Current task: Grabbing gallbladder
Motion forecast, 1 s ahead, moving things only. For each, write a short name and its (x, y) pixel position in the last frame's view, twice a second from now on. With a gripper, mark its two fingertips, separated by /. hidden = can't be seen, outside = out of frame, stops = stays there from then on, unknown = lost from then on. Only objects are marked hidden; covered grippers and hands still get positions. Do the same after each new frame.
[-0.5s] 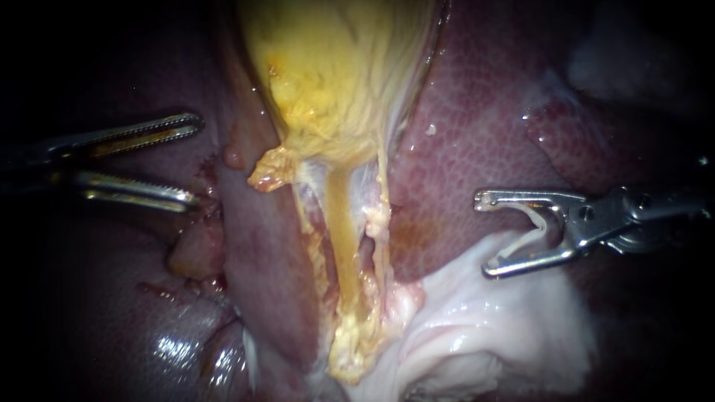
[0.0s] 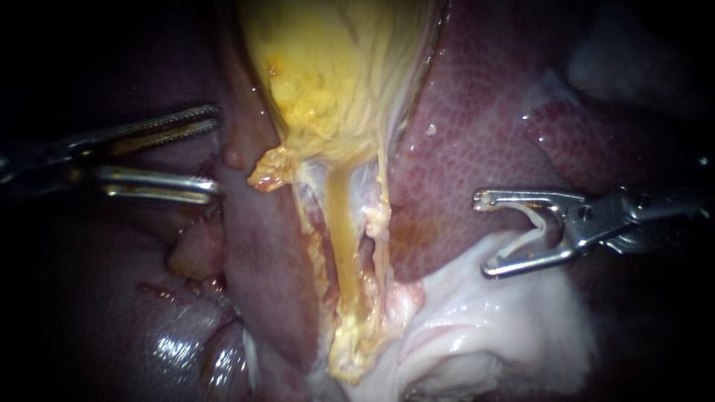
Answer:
left gripper: (218, 114)/(220, 192) (277, 134)/(280, 186) (287, 156)/(291, 175)

